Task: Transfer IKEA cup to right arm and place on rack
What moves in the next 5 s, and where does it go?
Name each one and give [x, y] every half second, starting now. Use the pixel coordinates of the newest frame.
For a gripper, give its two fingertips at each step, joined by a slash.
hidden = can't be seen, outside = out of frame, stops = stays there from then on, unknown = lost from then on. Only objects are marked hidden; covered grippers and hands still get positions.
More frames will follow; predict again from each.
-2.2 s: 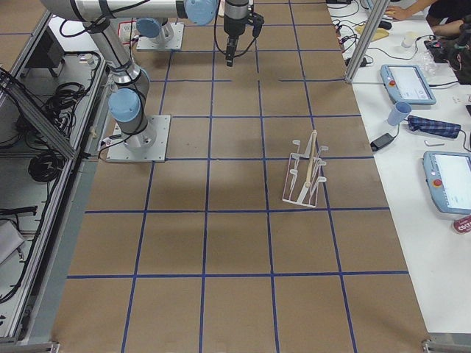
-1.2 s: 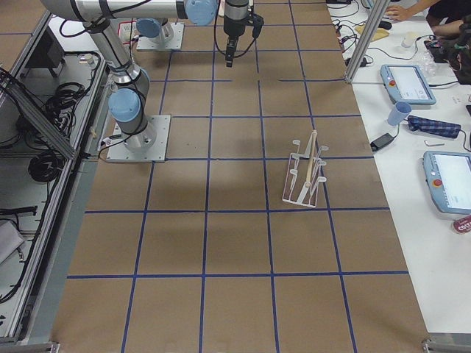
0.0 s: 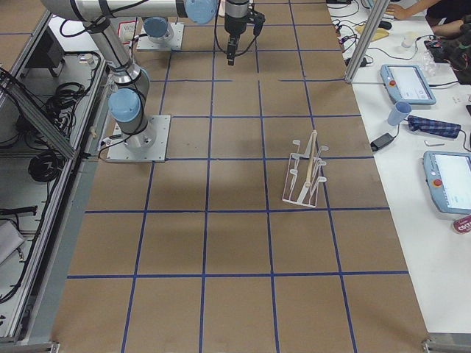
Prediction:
robot's left gripper: outside outside outside outside outside outside/[244, 3] [253, 2]/[245, 5] [250, 3]/[249, 3] outside outside outside
robot's right gripper: [235, 51]/[231, 65] [234, 52]/[230, 66] [234, 53]/[231, 67] [234, 53]/[230, 68] [235, 53]/[231, 67] [238, 54]/[235, 68] [239, 54]/[235, 69] [240, 54]/[235, 68] [242, 37]/[238, 55] [243, 8]/[240, 30] outside/[243, 15]

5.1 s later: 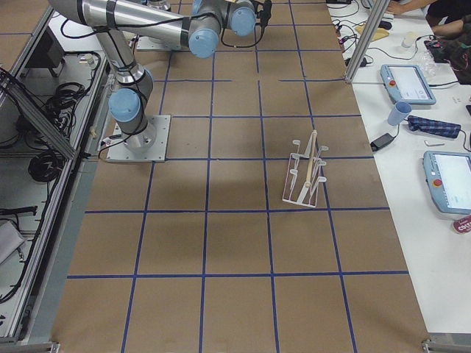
light blue cup: hidden hidden hidden hidden hidden hidden hidden hidden hidden [254, 4] [257, 33]
robot's left gripper: outside outside outside outside outside outside outside [242, 1]/outside outside outside outside
robot's right gripper: outside/[242, 14] outside/[241, 10] outside/[241, 7] outside/[241, 5] outside/[242, 7] outside/[242, 4] outside/[242, 0] outside outside [262, 4]/[255, 19] [263, 35]/[256, 50]

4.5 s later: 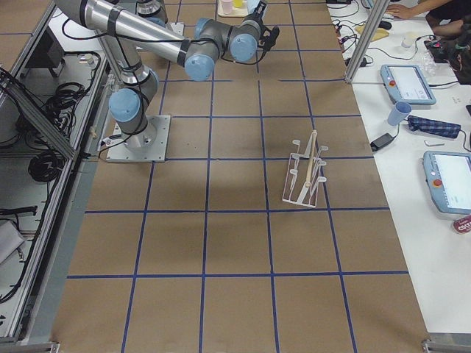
light blue cup: [254, 4] [258, 35] [261, 66] [266, 96] [277, 111] [285, 122] [291, 129] [295, 136] [294, 143] [294, 149] [294, 150]
robot's right gripper: [262, 6]/[255, 20] [263, 37]/[256, 52] [260, 67]/[256, 81] [269, 85]/[269, 97] [283, 103]/[286, 115] [289, 117]/[293, 128] [296, 123]/[300, 134] [296, 127]/[301, 139] [296, 132]/[300, 144] [296, 138]/[300, 151] [295, 136]/[301, 153]

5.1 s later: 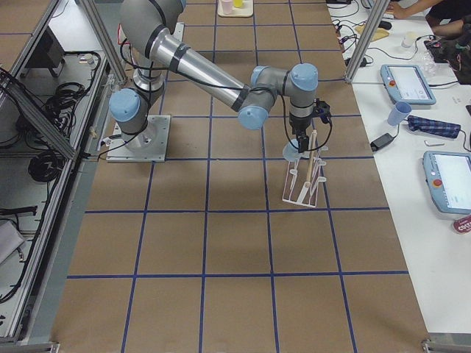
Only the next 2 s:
robot's right gripper: [295, 135]/[301, 152] [282, 109]/[287, 126] [257, 65]/[258, 82] [238, 47]/[238, 63] [230, 48]/[231, 64]

